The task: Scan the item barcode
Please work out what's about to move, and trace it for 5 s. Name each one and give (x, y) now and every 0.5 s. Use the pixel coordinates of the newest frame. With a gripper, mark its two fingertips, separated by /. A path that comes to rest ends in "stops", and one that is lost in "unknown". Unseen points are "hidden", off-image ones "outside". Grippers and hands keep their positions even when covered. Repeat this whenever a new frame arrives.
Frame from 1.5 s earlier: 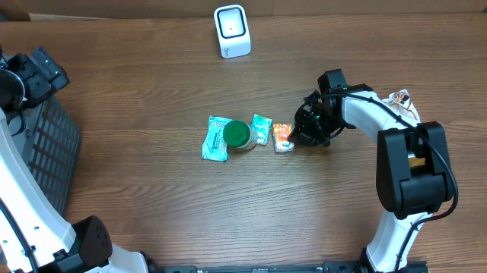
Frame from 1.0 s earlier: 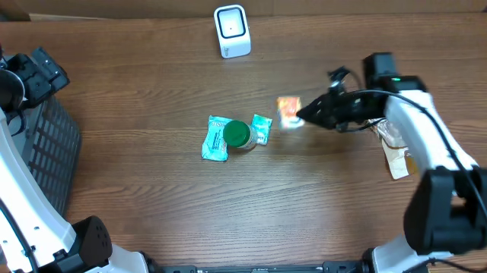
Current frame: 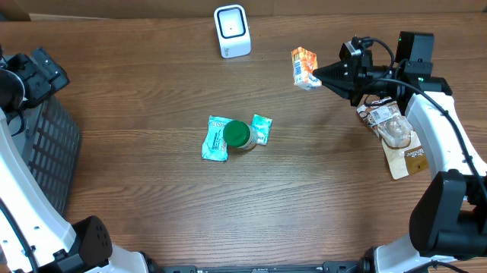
orange tissue pack: (305, 68) (290, 65) (275, 61) (260, 39) hidden hidden hidden hidden (370, 138) (371, 143) (371, 149)
robot's right gripper: (314, 76)/(314, 77) (314, 73)/(314, 73) (282, 84)/(282, 84) (272, 30)/(272, 30) (244, 1)/(244, 1) (243, 22)/(243, 22) (235, 31)/(235, 31) (283, 61)/(283, 61) (374, 110)/(374, 110) (358, 123)/(375, 136) (273, 115)/(285, 118)

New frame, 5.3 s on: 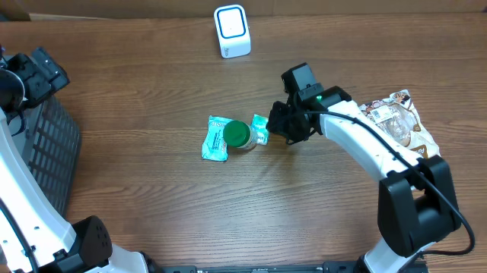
small teal tissue pack: (260, 130) (259, 130) (269, 138) (275, 139) (279, 140) (279, 140) (277, 130) (277, 132) (276, 133) (286, 134) (294, 132)
jar with green lid: (240, 136) (241, 137) (244, 139) (248, 140) stops
robot's right gripper: (268, 128)/(277, 131) (263, 139)/(268, 141) (283, 143)/(283, 143) (287, 143)/(287, 143) (280, 127)/(310, 127) (276, 147)/(276, 147) (294, 134)/(294, 134) (284, 122)/(294, 127) (270, 140)/(278, 144) (291, 146)/(291, 146) (298, 143)/(316, 146)

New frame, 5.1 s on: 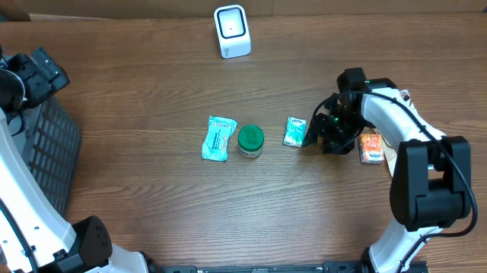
small teal tissue pack: (294, 132) (291, 133) (286, 132) (284, 121) (288, 96) (296, 76) (268, 76) (245, 36) (237, 4) (242, 15) (241, 28)
robot's right gripper: (304, 144)/(322, 151) (299, 135)/(310, 143) (294, 140)/(294, 140) (296, 118)/(296, 118) (294, 110)/(294, 110) (306, 89)/(305, 89) (267, 104)/(267, 104) (259, 38)/(259, 37) (243, 11)/(243, 11) (248, 27)/(248, 27) (242, 31)/(242, 31)

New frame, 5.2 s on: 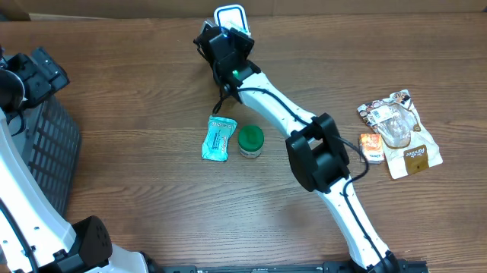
small teal tissue pack: (240, 32) (291, 62) (337, 111) (356, 131) stops
jar with green lid: (250, 141) (250, 141) (250, 141) (250, 141) (250, 141) (250, 141) (250, 141) (252, 145) (256, 150) (258, 153) (260, 155)
robot's right gripper: (244, 37)/(244, 37) (311, 80)/(311, 80) (360, 127)/(363, 128) (332, 116)/(345, 121) (240, 132)/(267, 128) (231, 138)/(265, 127) (236, 136)/(265, 135) (240, 139)/(263, 139) (254, 164)/(265, 144) (252, 167)/(258, 134) (245, 151)/(279, 136)

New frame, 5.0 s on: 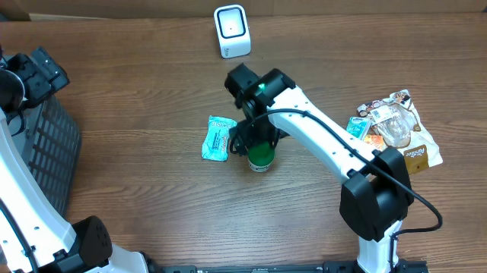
jar with green lid: (260, 155) (260, 155) (262, 160) (263, 117) (265, 74) (264, 70) hidden hidden (237, 5) hidden hidden
robot's right gripper: (245, 151)/(279, 136) (247, 159)/(279, 147) (255, 164)/(274, 156) (232, 124)/(250, 119) (277, 69)/(280, 74) (265, 80)/(274, 82) (236, 34)/(259, 24) (230, 14)/outside (240, 17)/outside (238, 35)/(251, 17) (306, 98)/(329, 96)

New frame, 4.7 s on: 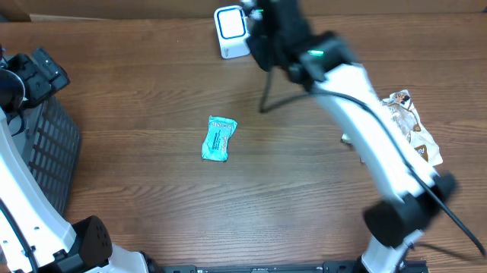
jar with green lid: hidden (329, 135) (331, 137) (327, 135) (297, 113) (278, 125) (279, 125) (301, 121) (323, 118) (340, 114) (340, 113)
robot's right gripper: (262, 46)/(284, 33) (319, 122)/(341, 123) (322, 137)/(343, 139) (322, 128)/(346, 131) (285, 110)/(310, 112) (248, 128)/(272, 126) (229, 109)/(250, 108) (261, 122)/(279, 125) (312, 117)/(330, 126) (292, 109)/(315, 114) (238, 133)/(260, 135)

